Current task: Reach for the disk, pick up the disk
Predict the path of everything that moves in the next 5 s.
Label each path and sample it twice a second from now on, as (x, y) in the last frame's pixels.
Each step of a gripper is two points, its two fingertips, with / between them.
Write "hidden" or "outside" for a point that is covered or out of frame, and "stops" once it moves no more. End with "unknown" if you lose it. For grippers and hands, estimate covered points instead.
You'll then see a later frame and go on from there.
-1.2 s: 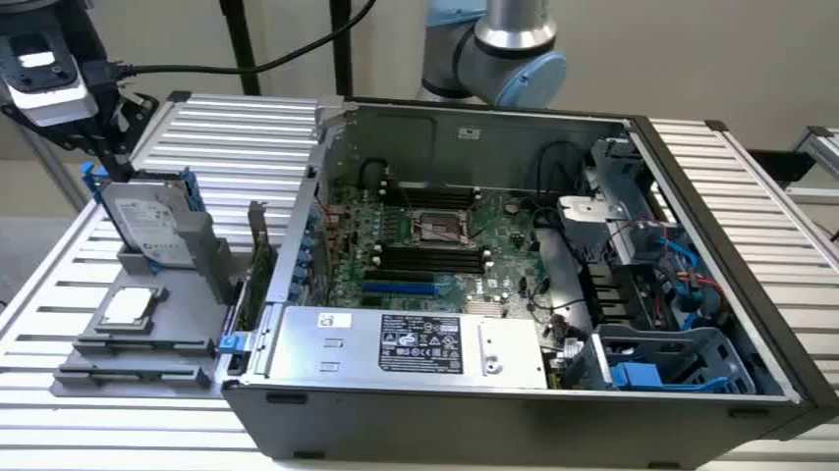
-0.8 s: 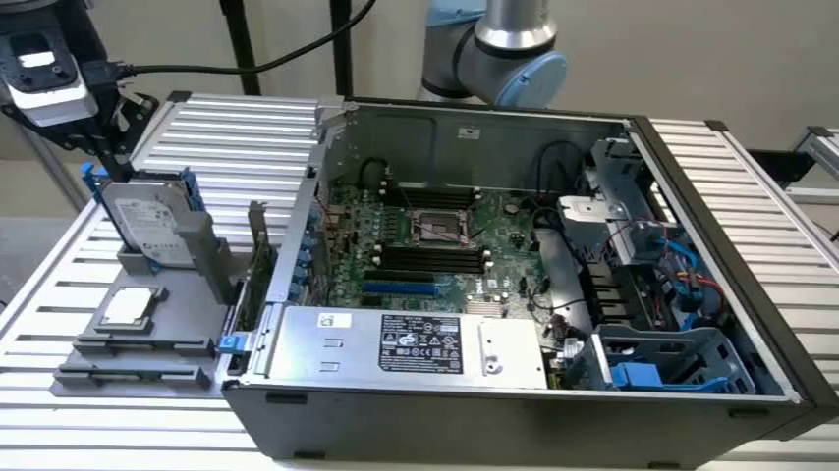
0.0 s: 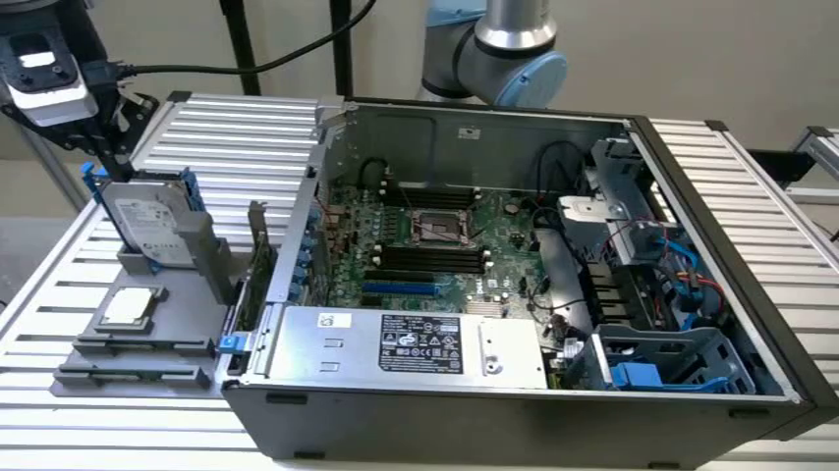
gripper: (126, 177)/(126, 177) (121, 175)/(120, 175) (113, 170)/(113, 170) (113, 163)/(112, 163) stops

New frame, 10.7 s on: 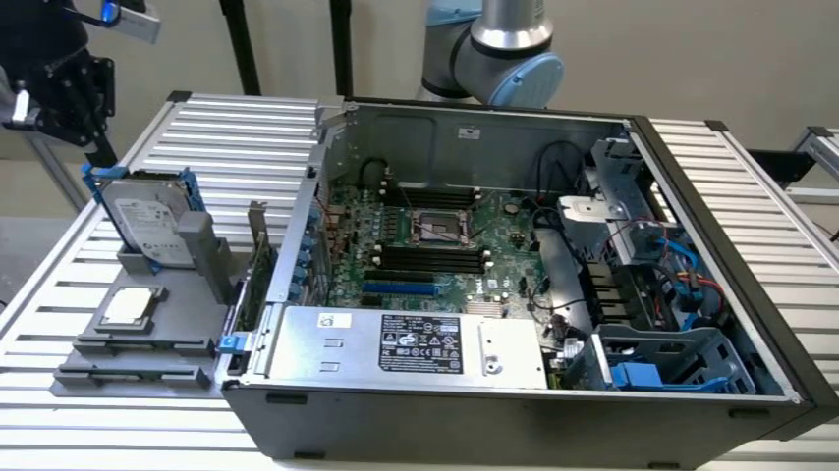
gripper: (107, 163)/(106, 163) (107, 162)/(106, 164) (112, 156)/(101, 170) (115, 151)/(97, 174) (119, 154)/(101, 180) (123, 160)/(105, 186) (126, 166)/(108, 192) (127, 171)/(110, 197) (129, 176)/(112, 202) stops

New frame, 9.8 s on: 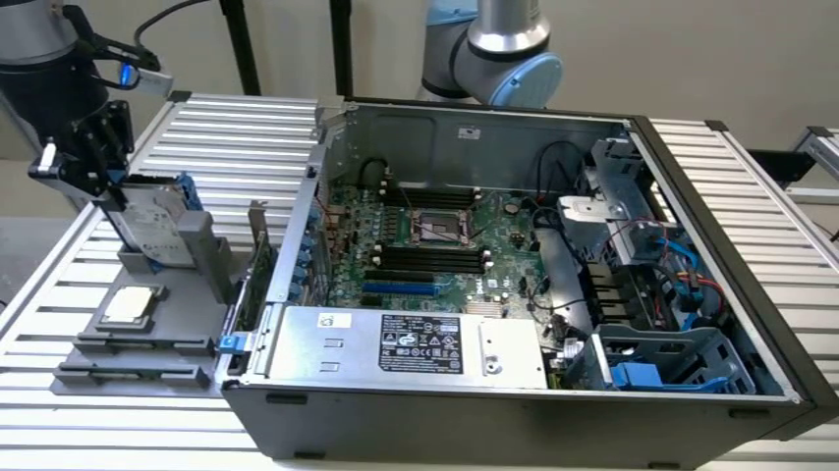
hard disk in blue caddy: (157, 222) (157, 222) (156, 218) (151, 209) (147, 199) (143, 189) (139, 177) (135, 161) (132, 145) (133, 125) (139, 105)
gripper: (127, 194)/(118, 208) (127, 194)/(118, 208) (127, 194)/(118, 208) (125, 191)/(116, 204) (118, 177)/(108, 191) (109, 162)/(99, 175) (101, 145)/(90, 158) (93, 127)/(81, 140) (89, 108)/(77, 121) (90, 87)/(77, 100) (96, 64)/(83, 77)

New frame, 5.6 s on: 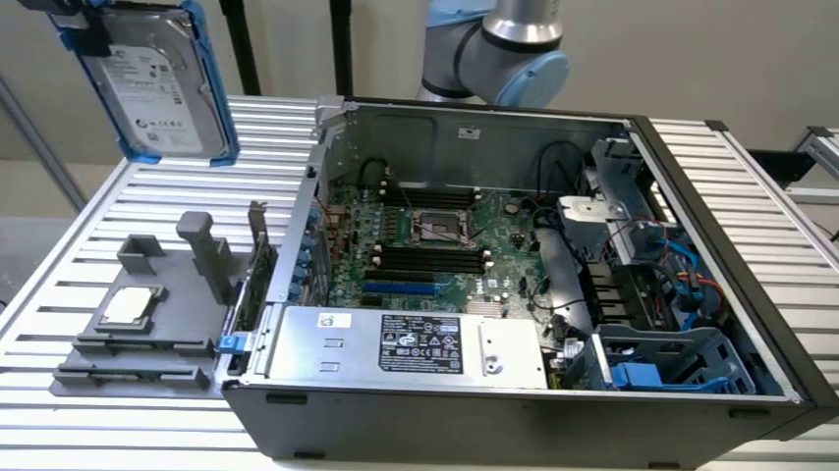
hard disk in blue caddy: (152, 84) (175, 74) (195, 68) (215, 64) (234, 63) (254, 63) (273, 62) (298, 64) (326, 69) (353, 75) (367, 79)
gripper: (113, 40)/(100, 52) (132, 28)/(121, 40) (153, 19)/(142, 32) (172, 14)/(162, 26) (192, 9)/(182, 21) (209, 7)/(201, 19) (231, 7)/(223, 20) (258, 12)/(252, 25) (286, 17)/(281, 30) (314, 22)/(310, 36) (337, 28)/(334, 42)

